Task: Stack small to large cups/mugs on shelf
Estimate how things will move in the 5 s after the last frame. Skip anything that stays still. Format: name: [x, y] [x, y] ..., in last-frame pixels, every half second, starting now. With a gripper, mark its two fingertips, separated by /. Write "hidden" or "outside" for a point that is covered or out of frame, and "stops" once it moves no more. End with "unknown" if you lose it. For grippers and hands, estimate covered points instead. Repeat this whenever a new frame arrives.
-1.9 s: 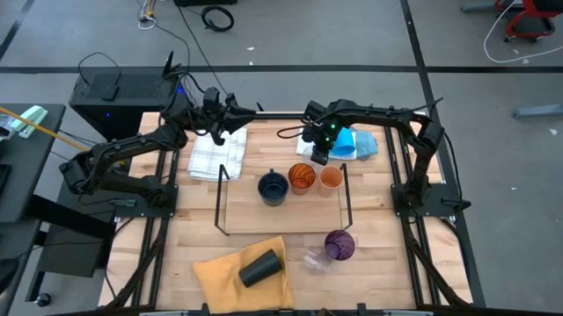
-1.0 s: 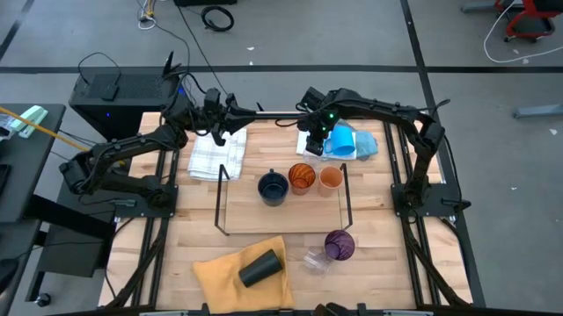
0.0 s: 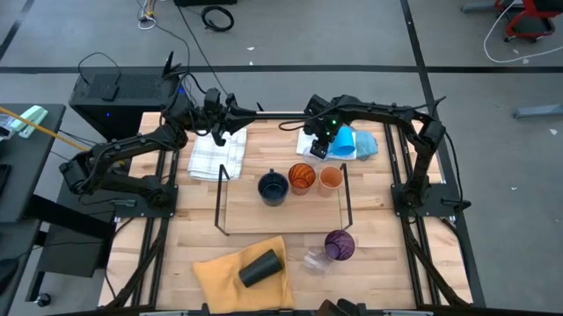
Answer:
clear plastic cup: [312, 159] [312, 157] [308, 152] [290, 135] [271, 136] [256, 154] [247, 166] [244, 173] [244, 177] [245, 181] [246, 182]
robot's left gripper: [256, 114]/[255, 118] [256, 114]/[255, 118] [256, 114]/[255, 118] [238, 95]/[237, 100] [217, 79]/[216, 84] [217, 81]/[217, 86] [218, 83]/[217, 88] [219, 85]/[218, 89] [220, 85]/[219, 90] stops
robot's right gripper: [314, 152]/[316, 147] [313, 149]/[313, 148] [311, 141]/[311, 141] [294, 119]/[294, 119] [275, 126]/[275, 126] [255, 142]/[255, 142] [247, 151]/[247, 151] [246, 158]/[246, 158] [244, 161]/[244, 161] [246, 168]/[246, 168] [248, 166]/[248, 166]

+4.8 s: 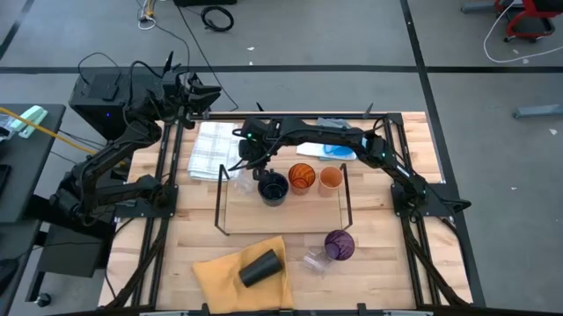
robot's right gripper: [247, 168]/[247, 168] [250, 169]/[250, 169] [251, 172]/[251, 169] [247, 169]/[247, 165] [247, 175]/[246, 170] [247, 176]/[247, 175] [245, 173]/[245, 173] [244, 162]/[244, 162] [255, 157]/[255, 157] [256, 170]/[256, 170] [252, 173]/[252, 173]

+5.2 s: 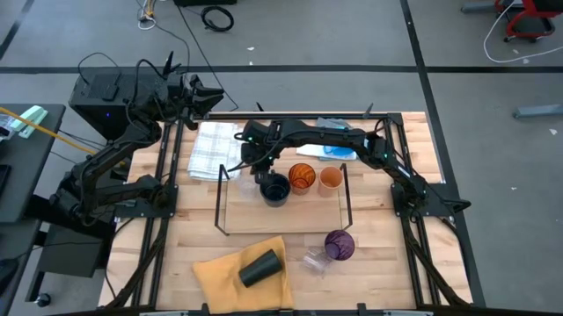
robot's left gripper: [224, 91]/[223, 96] [224, 91]/[223, 96] [224, 91]/[223, 96] [224, 91]/[223, 96] [225, 95]/[224, 100] [231, 105]/[229, 110] [238, 115]/[235, 120] [241, 120]/[239, 125] stops
robot's right gripper: [251, 174]/[251, 174] [249, 170]/[249, 169] [259, 137]/[260, 136] [305, 137]/[305, 136] [328, 186]/[328, 184] [360, 218]/[360, 217] [367, 250]/[370, 245] [361, 233]/[367, 228] [349, 236]/[356, 232] stops

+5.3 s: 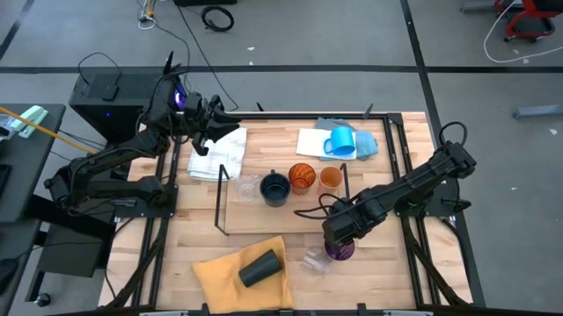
purple textured cup: [339, 246] [339, 248] [338, 240] [336, 226] [333, 213] stops
robot's right gripper: [346, 241]/[352, 237] [350, 242]/[351, 241] [354, 241]/[355, 240] [342, 211]/[343, 211] [342, 205]/[342, 205] [344, 207]/[344, 206] [342, 207]/[343, 206] [340, 205]/[344, 203] [340, 205]/[344, 203] [339, 202]/[342, 199] [336, 201]/[340, 198]

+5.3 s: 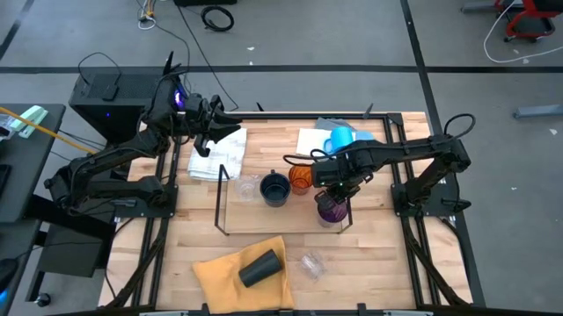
robot's left gripper: [242, 121]/[240, 126] [242, 121]/[240, 126] [242, 121]/[240, 126] [242, 121]/[240, 126] [242, 124]/[240, 130] [242, 125]/[240, 130] [242, 125]/[240, 130] [243, 168]/[237, 174] [246, 174]/[241, 179] [247, 178]/[242, 183] [240, 192]/[234, 198]
robot's right gripper: [336, 202]/[340, 199] [335, 202]/[341, 198] [336, 199]/[342, 194] [330, 171]/[337, 168] [331, 178]/[338, 175] [331, 179]/[338, 176] [331, 179]/[338, 176] [313, 200]/[318, 196] [306, 260]/[310, 255] [283, 277]/[287, 271] [267, 272]/[272, 268]

